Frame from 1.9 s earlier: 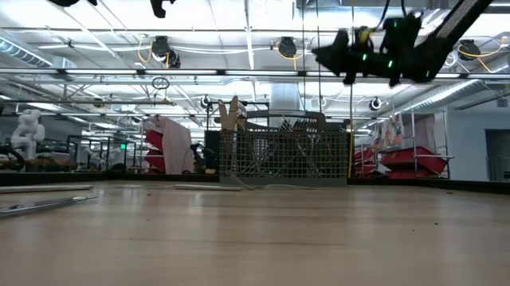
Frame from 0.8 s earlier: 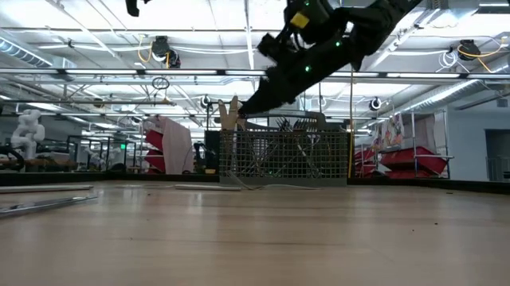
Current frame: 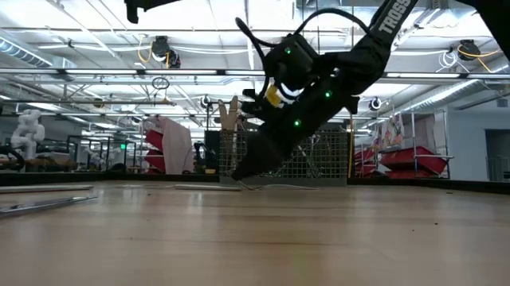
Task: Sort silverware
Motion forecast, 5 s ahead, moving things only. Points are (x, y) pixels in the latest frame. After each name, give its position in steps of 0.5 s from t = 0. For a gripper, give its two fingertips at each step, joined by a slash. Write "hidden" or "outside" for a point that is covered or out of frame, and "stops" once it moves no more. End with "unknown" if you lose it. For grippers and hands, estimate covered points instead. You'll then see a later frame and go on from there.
silver fork: (277, 186) (280, 186) (276, 186) (280, 186) (285, 186) (288, 186) (288, 186) (286, 182) (281, 171) (291, 150) (304, 125)
silver table knife: (180, 188) (180, 188) (180, 188) (188, 188) (196, 187) (202, 187) stops
robot's left gripper: outside outside (181, 1)/outside outside outside outside (179, 3)/outside (178, 5)/(180, 0) (178, 6)/(179, 1) (175, 1)/outside outside
robot's right gripper: (233, 172)/(241, 168) (242, 178)/(249, 174) (226, 167)/(233, 165) (223, 181)/(232, 179) (245, 184)/(245, 184) (243, 138)/(243, 138) (232, 154)/(239, 154) (229, 167)/(242, 166) (236, 174)/(237, 174) (218, 82)/(219, 82) (266, 8)/(266, 8)

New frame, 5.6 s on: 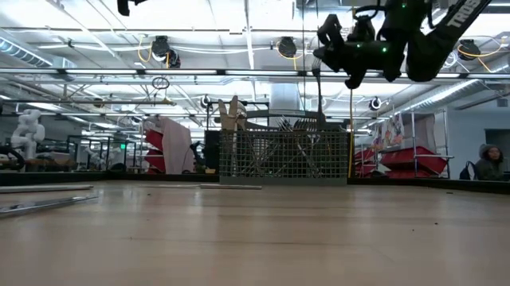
silver fork: (320, 96) (309, 117) (303, 133) (293, 145) stops
silver table knife: (202, 187) (202, 187) (202, 187) (202, 187) (202, 187) (202, 187) (202, 187) (202, 187) (202, 187) (206, 187) (214, 188)
robot's left gripper: outside outside outside (172, 50)/(174, 46) (180, 121)/(183, 120) (176, 114)/(179, 112) (163, 131)/(166, 130) (161, 138)/(164, 136) (163, 137)/(166, 135) (163, 137)/(166, 135) (144, 163)/(145, 163)
robot's right gripper: (316, 51)/(316, 51) (308, 78)/(308, 78) (307, 81)/(310, 85) (309, 30)/(314, 40) (287, 91)/(290, 96) (258, 135)/(258, 135) (245, 152)/(245, 152) (241, 165)/(241, 165) (244, 177)/(244, 177) (256, 192)/(256, 192) (267, 201)/(267, 201)

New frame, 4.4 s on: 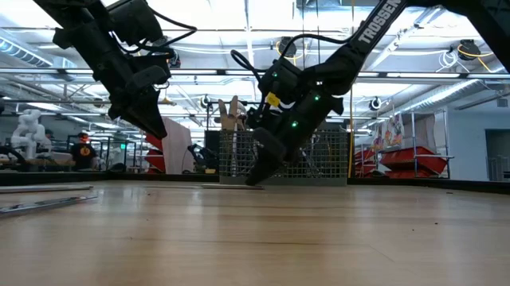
silver table knife: (205, 187) (210, 188) (229, 188) (238, 189) (248, 189) stops
robot's left gripper: (163, 137)/(166, 135) (150, 152)/(151, 152) (155, 161)/(157, 160) (173, 152)/(174, 150) (186, 165)/(186, 165) (187, 162)/(188, 162) (187, 163)/(188, 162) (186, 163)/(187, 163) (186, 163)/(187, 163) (186, 163)/(187, 163) (183, 166)/(184, 166)
robot's right gripper: (252, 189)/(252, 189) (265, 200)/(265, 200) (287, 204)/(287, 204) (312, 205)/(312, 205) (302, 158)/(302, 158) (305, 169)/(305, 169) (305, 192)/(305, 192) (297, 161)/(297, 161) (309, 193)/(309, 193) (302, 180)/(302, 180) (307, 172)/(307, 172)

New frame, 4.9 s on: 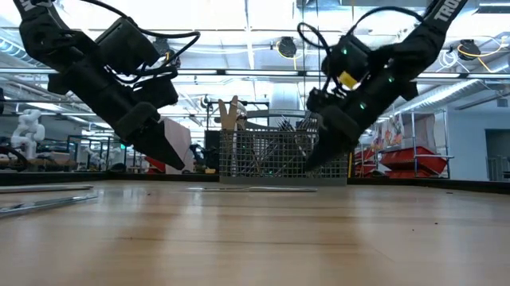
robot's left gripper: (183, 166)/(184, 166) (184, 166)/(184, 166) (184, 166)/(184, 165) (177, 169)/(175, 168) (173, 175)/(171, 177) (185, 184)/(182, 188) (183, 198)/(179, 204) (184, 195)/(182, 200) (193, 189)/(193, 190) (200, 195)/(199, 198) (219, 190)/(218, 194)
robot's right gripper: (303, 166)/(303, 166) (314, 179)/(314, 179) (309, 184)/(309, 184) (309, 188)/(309, 188) (310, 191)/(310, 191) (311, 191)/(311, 191) (310, 191)/(310, 191) (310, 191)/(310, 191) (315, 201)/(315, 201) stops

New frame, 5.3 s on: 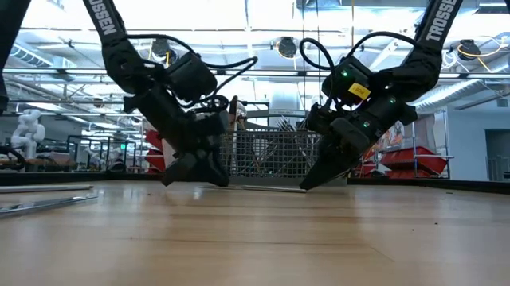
silver table knife: (248, 188) (243, 189) (240, 189) (239, 189) (241, 189) (238, 188) (222, 188) (228, 188) (229, 188) (234, 189) (243, 188)
robot's left gripper: (217, 199)/(215, 202) (207, 182)/(204, 185) (201, 172)/(198, 174) (190, 188)/(186, 191) (188, 183)/(187, 187) (194, 174)/(194, 177) (190, 189)/(191, 191) (197, 190)/(198, 192) (197, 190)/(199, 192) (219, 131)/(220, 132) (183, 28)/(186, 27)
robot's right gripper: (313, 202)/(313, 202) (313, 202)/(313, 202) (312, 202)/(312, 202) (310, 201)/(310, 201) (310, 200)/(310, 200) (272, 179)/(272, 179) (246, 190)/(246, 190) (239, 172)/(242, 174) (258, 218)/(261, 215) (258, 206)/(259, 206) (247, 157)/(247, 157)

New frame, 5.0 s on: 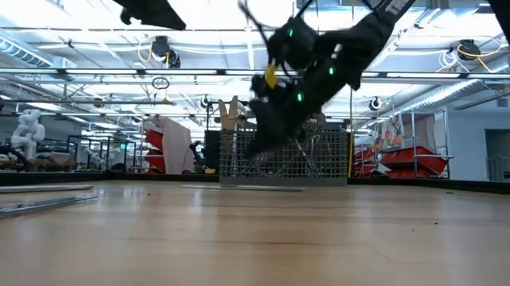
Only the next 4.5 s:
silver table knife: (243, 188) (243, 188) (243, 188) (243, 188) (246, 187) (256, 184) (255, 184) stops
robot's left gripper: (183, 28)/(186, 27) (178, 60)/(180, 60) (185, 81)/(187, 81) (195, 103)/(196, 104) (203, 103)/(205, 104) (202, 92)/(203, 93) (221, 147)/(220, 148) (228, 146)/(228, 147) (229, 149)/(228, 150) (219, 157)/(218, 157)
robot's right gripper: (247, 157)/(247, 157) (251, 154)/(252, 154) (277, 185)/(284, 185) (299, 212)/(303, 208) (298, 210)/(299, 210) (298, 188)/(299, 189) stops

